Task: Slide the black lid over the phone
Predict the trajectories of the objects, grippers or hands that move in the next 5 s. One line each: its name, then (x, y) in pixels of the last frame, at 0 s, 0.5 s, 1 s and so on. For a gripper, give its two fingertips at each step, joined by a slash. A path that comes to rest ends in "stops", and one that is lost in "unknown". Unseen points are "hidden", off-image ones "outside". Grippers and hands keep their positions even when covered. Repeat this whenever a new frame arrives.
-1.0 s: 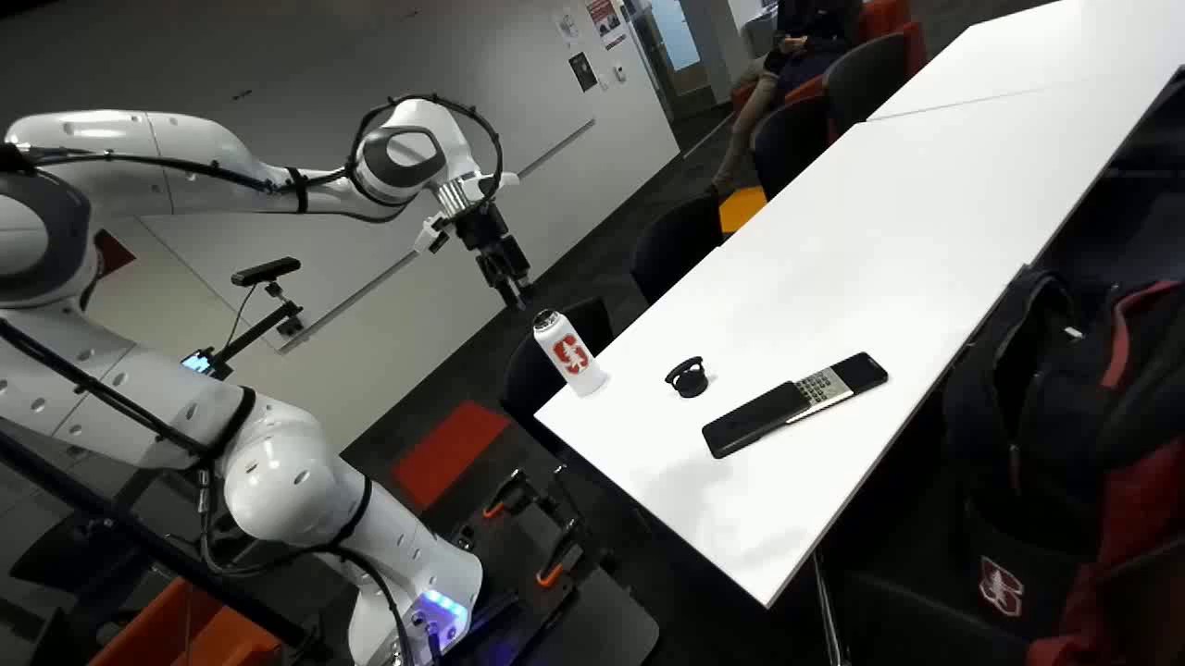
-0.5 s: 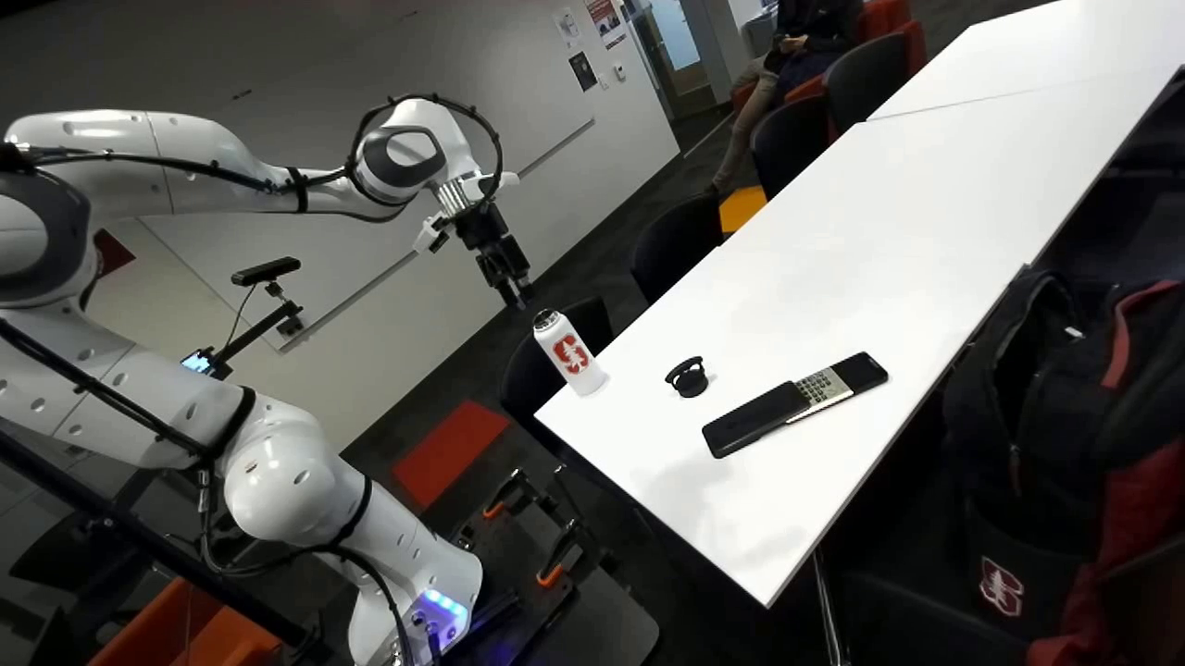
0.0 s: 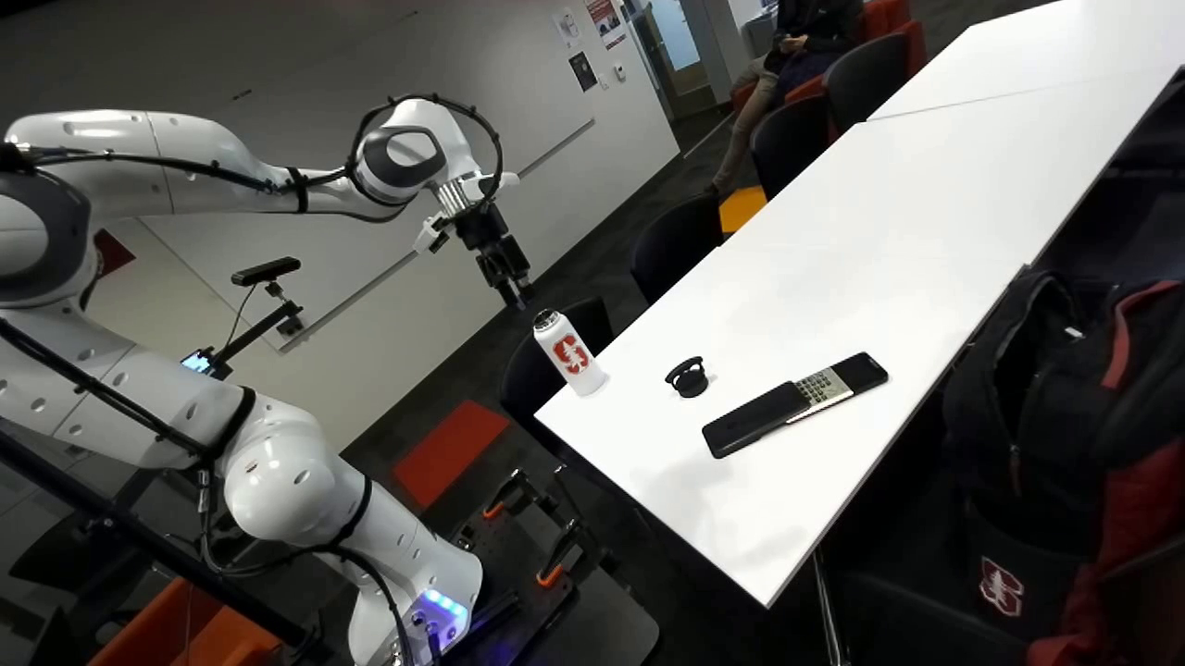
gripper: (533, 299)/(515, 304) (553, 298)/(537, 300) (615, 321)/(599, 315) (657, 381)/(647, 368) (661, 380)/(650, 367) (675, 387)/(662, 372) (690, 411)/(676, 395) (695, 433)/(685, 419) (698, 440)/(696, 437) (702, 441)/(702, 441) (708, 439)/(708, 439)

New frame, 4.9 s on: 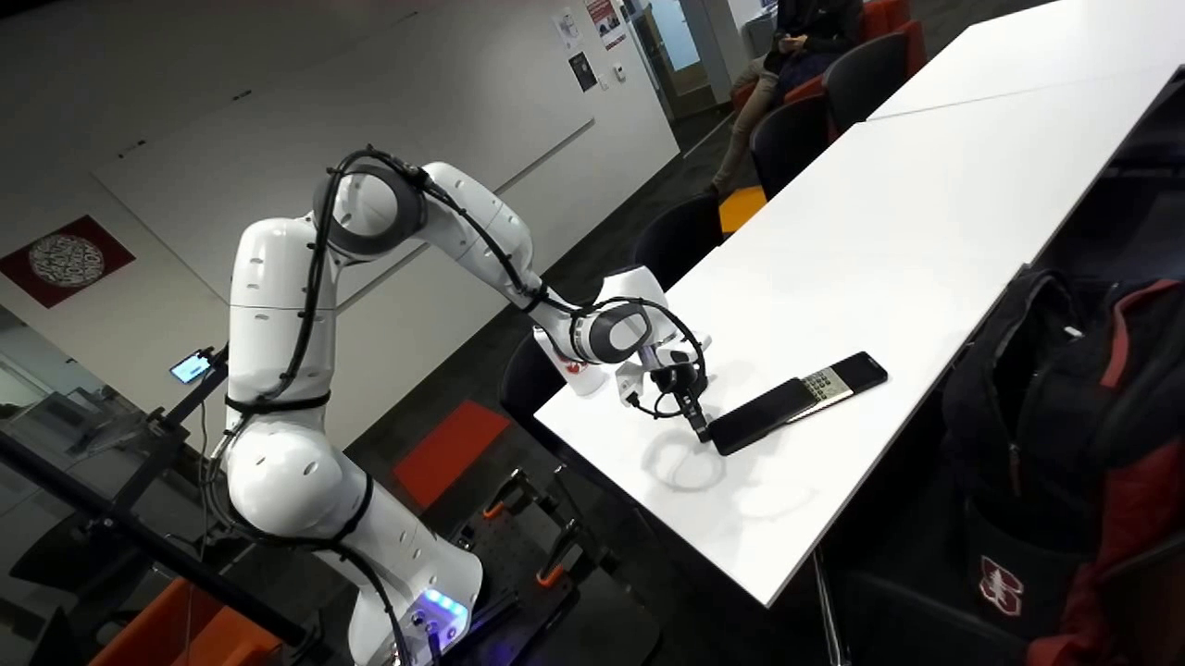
black sliding lid: (761, 416) (773, 411) (789, 403) (804, 397) (807, 396) (807, 396) (809, 395) (811, 394) (818, 390) stops
gripper: (707, 439)/(707, 439) (718, 434)/(718, 434) (733, 428)/(733, 428) (745, 417)/(745, 417) (757, 408)/(757, 408) (739, 416)/(739, 416) (743, 427)/(743, 427) (752, 426)/(752, 426) (767, 415)/(767, 415) (781, 407)/(781, 407) (772, 397)/(771, 396)

